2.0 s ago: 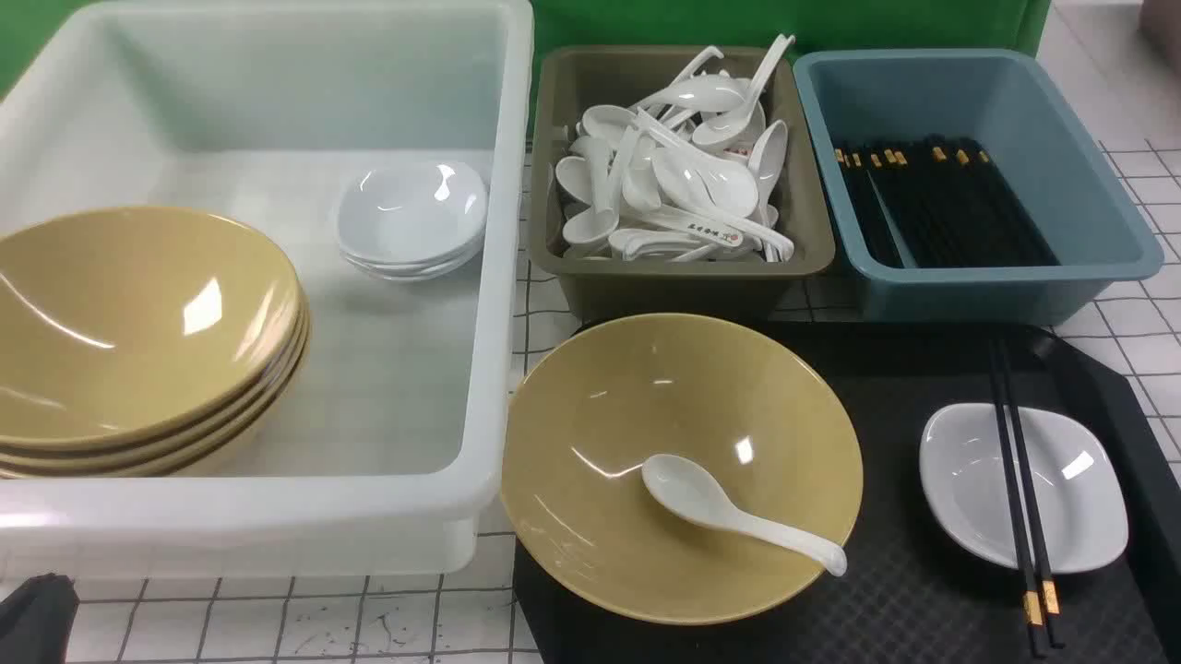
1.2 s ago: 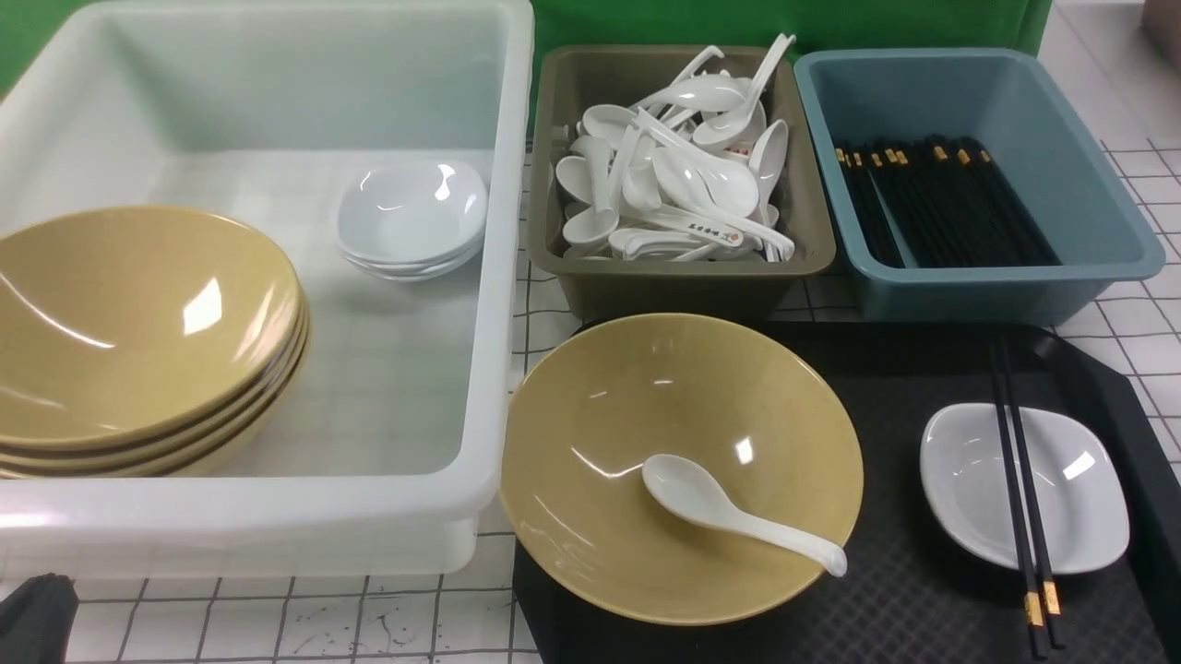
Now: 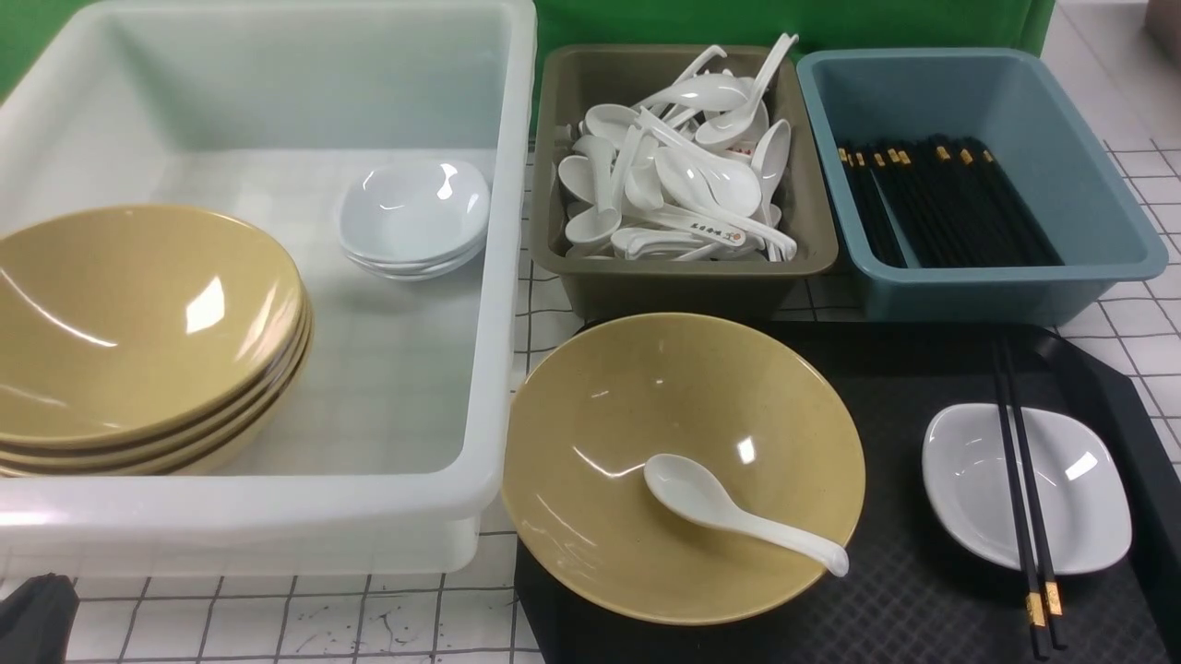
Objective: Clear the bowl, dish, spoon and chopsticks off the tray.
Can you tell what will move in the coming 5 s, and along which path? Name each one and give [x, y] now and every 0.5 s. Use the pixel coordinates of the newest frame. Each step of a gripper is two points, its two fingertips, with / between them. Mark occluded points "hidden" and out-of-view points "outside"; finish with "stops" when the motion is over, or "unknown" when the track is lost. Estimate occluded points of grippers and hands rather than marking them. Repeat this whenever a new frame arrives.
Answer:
black chopsticks: [1021, 494] [1021, 494] [1021, 494] [1021, 494] [1021, 494] [1021, 494] [1021, 494] [1061, 485] [1053, 363] [1000, 198] [973, 170]
robot's left gripper: [54, 601]/[54, 601] [72, 596]/[72, 596] [63, 519]/[62, 519] [44, 447]/[44, 447] [60, 507]/[61, 507] [486, 425]/[486, 425] [598, 465]/[598, 465] [594, 463]/[594, 463] [668, 304]/[669, 304] [628, 207]/[629, 207] [631, 222]/[631, 222]
robot's right gripper: outside outside outside outside outside [1060, 490]/[1112, 474] [985, 530]/[1059, 518] [1034, 537]/[1045, 535] [1088, 395]/[1100, 391] [966, 197]/[976, 194] [937, 159]/[944, 162]

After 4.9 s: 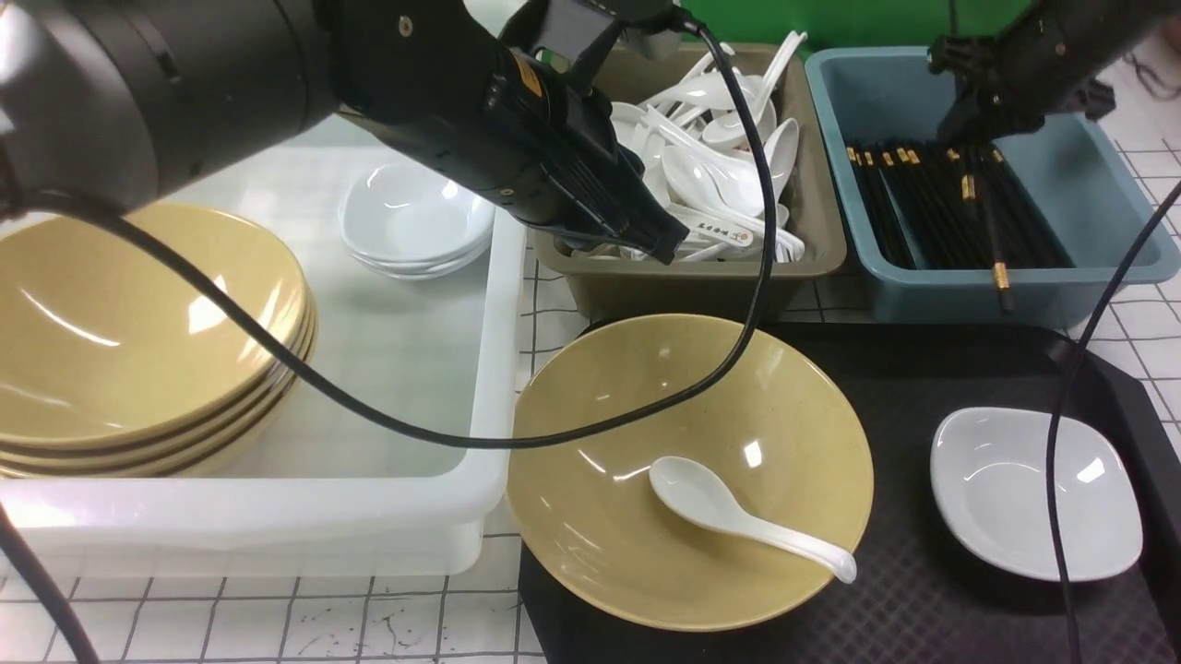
black chopsticks: [976, 162] [960, 199] [958, 203] [957, 207] [956, 210] hidden [956, 210] [956, 210] hidden hidden hidden
white soup spoon: [736, 515] [736, 515] [736, 515] [736, 515] [736, 515] [736, 515] [736, 515] [736, 515] [736, 515] [741, 492] [730, 397]
robot's left gripper: [632, 222]/[632, 222] [631, 224]/[631, 224] [626, 246]/[626, 246] [555, 241]/[555, 241] [438, 419]/[439, 419] [483, 408]/[483, 408] [502, 353]/[503, 353] [437, 248]/[437, 248] [444, 263]/[444, 263] [449, 257]/[449, 257] [467, 152]/[467, 152]
robot's right gripper: [940, 138]/[948, 141] [916, 174]/[945, 184] [957, 31]/[1022, 44] [917, 220]/[945, 211] [770, 457]/[778, 445] [728, 568]/[768, 503] [690, 435]/[693, 431] [729, 474]/[732, 469] [722, 542]/[766, 475] [735, 553]/[753, 527] [749, 188]/[774, 170]

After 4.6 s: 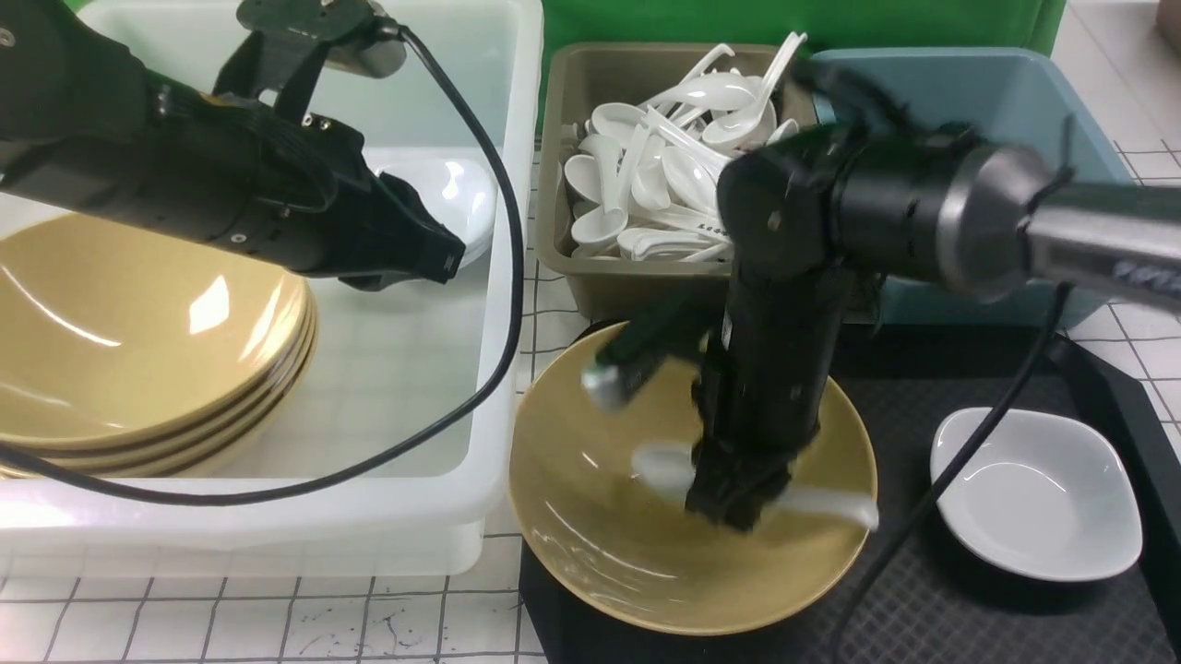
white soup spoon: [742, 487] [727, 375] [712, 263] [699, 173] stops
large tan bowl: [694, 474] [694, 474] [694, 474] [694, 474] [694, 474] [694, 474] [709, 460] [663, 337] [459, 144] [133, 197] [107, 315]
robot's left gripper: [449, 257]/[449, 257] [471, 125]/[471, 125] [495, 174]/[496, 174] [586, 194]/[629, 219] [648, 290]/[693, 335] [624, 326]/[665, 372] [639, 381]/[649, 389] [665, 237]/[666, 238] [248, 33]/[250, 33] outside outside
robot's right gripper: [733, 528]/[750, 502] [740, 133]/[766, 119] [689, 90]/[749, 64] outside [947, 161]/[951, 157] [946, 186]/[950, 183] [943, 181]/[948, 178] [980, 90]/[985, 86] [798, 111]/[802, 104] [708, 167]/[712, 160] [699, 184]/[703, 177]

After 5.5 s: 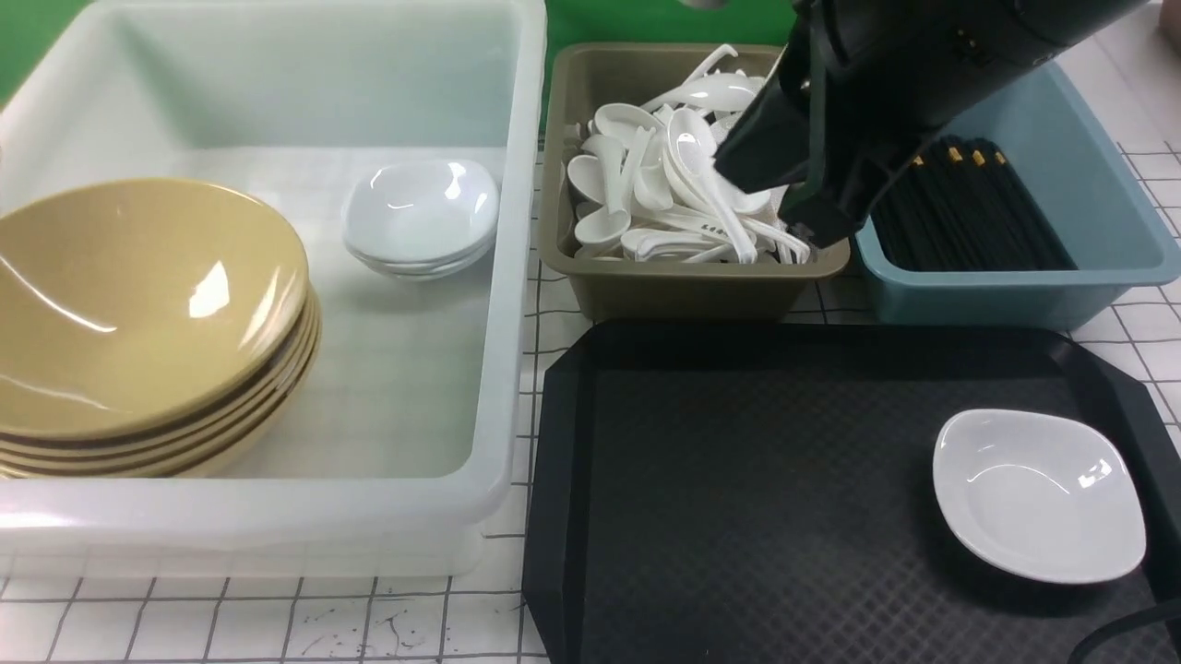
small white dish: [1035, 494] [1031, 492] [1030, 491] [968, 433] [864, 337] [648, 179] [343, 77] [423, 173] [421, 203] stops
robot's left gripper: outside [469, 217]/[545, 237] [859, 369]/[932, 399] [943, 438]/[1003, 463] [897, 363]/[899, 364] [545, 38]/[547, 38] [273, 46]/[274, 46] [371, 140]/[375, 140] [345, 120]/[398, 132] outside [141, 210]/[141, 210]
robot's right gripper: [733, 173]/[737, 165] [968, 198]/[975, 190] outside outside outside [940, 208]/[950, 197] [564, 131]/[574, 119] [550, 182]/[558, 170] [576, 200]/[585, 186] [785, 207]/[796, 192] [982, 257]/[999, 236]

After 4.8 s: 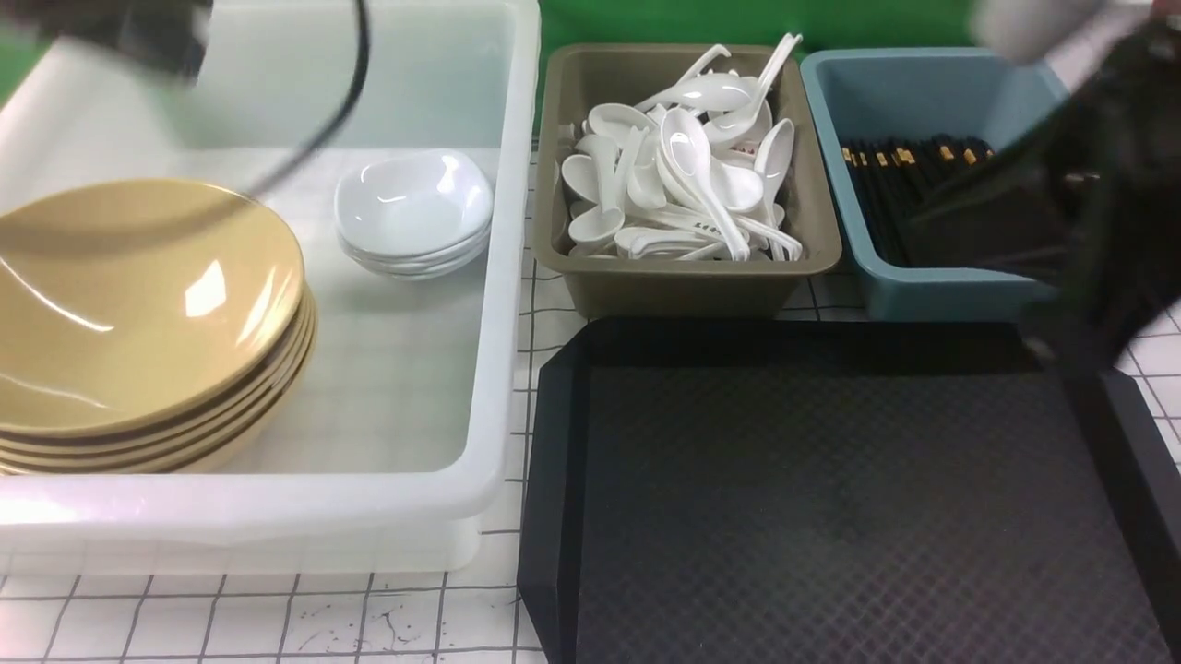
robot's left gripper: [178, 57]/[178, 57] [58, 401]/[58, 401] outside outside outside outside outside outside outside [57, 601]/[57, 601] [57, 601]/[57, 601]
robot's right gripper: [924, 242]/[938, 223] [1095, 242]/[1115, 217] [1131, 257]/[1153, 232] [1129, 259]/[1154, 232] outside outside outside stops

